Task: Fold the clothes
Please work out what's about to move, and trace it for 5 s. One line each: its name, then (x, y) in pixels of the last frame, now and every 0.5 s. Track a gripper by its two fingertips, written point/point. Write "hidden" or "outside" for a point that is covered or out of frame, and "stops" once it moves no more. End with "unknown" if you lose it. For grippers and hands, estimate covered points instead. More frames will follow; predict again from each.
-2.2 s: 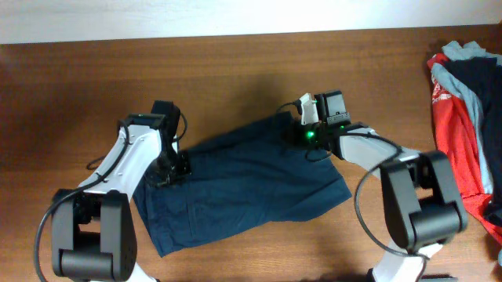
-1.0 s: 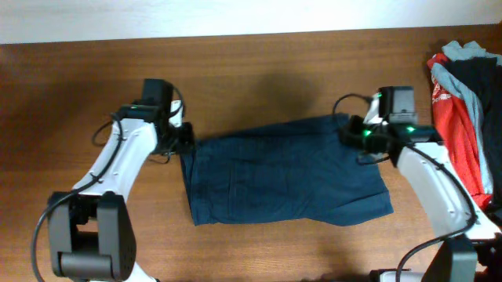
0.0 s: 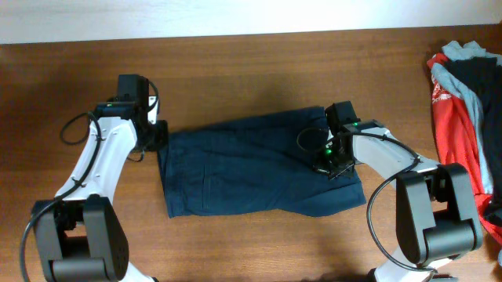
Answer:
navy blue shorts: (262, 166) (262, 166) (261, 170) (258, 176) (253, 179) (252, 179) (251, 179) (253, 179) (267, 175) (273, 174) (277, 173)
robot's left gripper: (152, 143)/(155, 143) (167, 140)/(172, 139) (195, 188)/(200, 187) (188, 211)/(191, 210) (171, 165)/(185, 163) (176, 169)/(187, 168) (152, 137)/(166, 136) (132, 151)/(146, 146) (140, 192)/(163, 182) (169, 220)/(195, 204) (187, 201)/(207, 187)
robot's right gripper: (319, 171)/(321, 172) (314, 168)/(318, 169) (299, 144)/(304, 144) (339, 136)/(341, 137) (320, 162)/(323, 162) (293, 197)/(295, 196) (304, 194)/(306, 194) (285, 175)/(290, 173) (323, 154)/(327, 155) (323, 141)/(334, 143) (327, 142)/(338, 144)

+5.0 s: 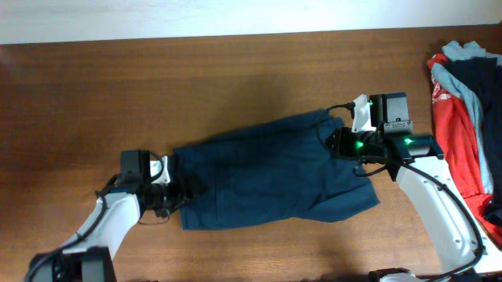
navy blue shorts: (276, 173) (286, 171) (286, 171) (287, 168) (254, 152) (221, 137) (229, 135) (249, 136) (270, 136) (271, 133) (276, 128)
robot's left gripper: (185, 203)/(206, 188) (185, 197)/(203, 185) (176, 184)/(193, 171) (202, 188)/(213, 180) (189, 185)/(189, 185) (148, 119)/(148, 119) (195, 116)/(195, 116) (227, 116)/(227, 116) (237, 114)/(237, 114) (237, 101)/(237, 101) (264, 96)/(264, 96)
robot's right gripper: (327, 142)/(338, 144) (327, 144)/(338, 146) (327, 145)/(338, 146) (327, 145)/(338, 146) (327, 145)/(339, 146) (330, 143)/(342, 145) (330, 148)/(342, 149) (330, 151)/(342, 153) (333, 137)/(333, 137) (312, 144)/(312, 144) (311, 145)/(311, 145)

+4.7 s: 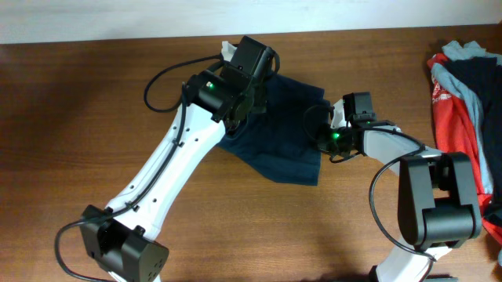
navy blue shorts: (273, 128) (278, 128) (280, 130) (286, 134) (287, 135) (286, 135) (286, 135) (274, 133) (271, 133) (277, 137) (280, 138)
robot's left gripper: (244, 94)/(244, 94) (284, 112)/(284, 112) (303, 122)/(303, 122) (310, 129)/(311, 129) (300, 142)/(322, 146) (254, 100)/(256, 101) (255, 129)/(255, 129) (236, 137)/(236, 137) (194, 91)/(212, 93) (179, 96)/(200, 97) (196, 80)/(224, 86)
robot's right gripper: (312, 144)/(312, 144) (311, 146)/(311, 146) (313, 150)/(314, 151) (346, 140)/(349, 141) (354, 146)/(357, 148) (326, 131)/(328, 131) (303, 146)/(304, 146) (337, 145)/(339, 146) (287, 157)/(290, 156) (311, 184)/(311, 184) (322, 151)/(326, 151)

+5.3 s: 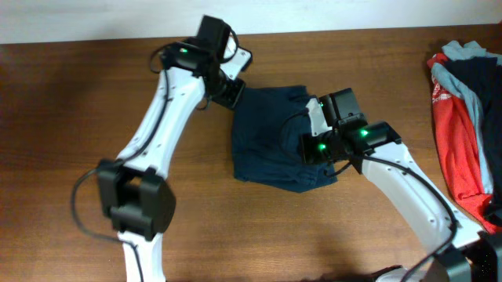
navy blue shorts: (281, 139) (283, 139) (300, 141) (302, 141) (301, 141) (299, 142) (298, 143) stops
robot's left gripper: (228, 93)/(241, 99) (246, 114)/(249, 116) (229, 138)/(230, 139) (233, 114)/(238, 115) (260, 121)/(264, 123) (254, 124)/(258, 126) (253, 124)/(256, 126) (253, 124)/(256, 126) (242, 119)/(246, 121) (206, 86)/(215, 86) (184, 145)/(201, 147)
robot's right gripper: (298, 150)/(302, 149) (294, 171)/(297, 170) (334, 163)/(334, 163) (304, 155)/(305, 155) (294, 178)/(298, 176) (314, 198)/(315, 198) (289, 171)/(290, 170) (299, 196)/(299, 196) (315, 191)/(315, 191) (308, 171)/(334, 164) (304, 175)/(336, 168)

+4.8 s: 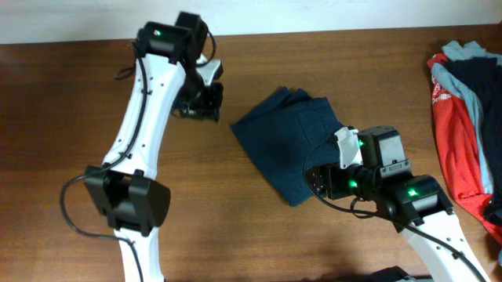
navy blue shorts: (295, 144) (295, 144) (302, 142) (303, 139) (262, 138) (177, 143) (92, 148) (86, 138) (96, 136) stops
robot's left gripper: (205, 120)/(217, 121) (213, 157)/(244, 149) (255, 165)/(276, 146) (280, 162)/(284, 158) (224, 148)/(224, 148) (123, 162)/(123, 162) (72, 191)/(72, 190) (82, 182)/(82, 181) (100, 180)/(100, 180) (104, 182)/(101, 164) (70, 173)/(77, 143)

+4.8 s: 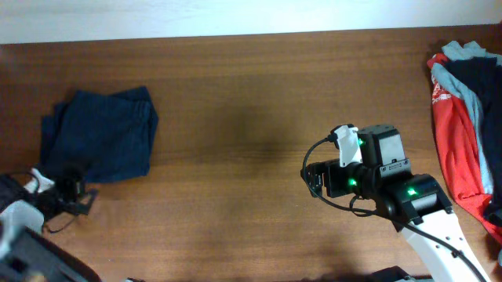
robot's left gripper: (99, 190)/(97, 159) (72, 128)/(105, 115) (159, 111)/(205, 136) (151, 114)/(197, 139) (151, 114)/(197, 139) (151, 114)/(197, 139) (151, 114)/(197, 138) (151, 114)/(197, 138) (151, 114)/(197, 138) (128, 138)/(176, 151) (145, 185)/(186, 191)
robot's right gripper: (302, 173)/(336, 165) (302, 170)/(336, 162) (325, 135)/(368, 125) (330, 145)/(374, 137) (322, 141)/(364, 123) (341, 173)/(386, 156) (324, 197)/(361, 179) stops

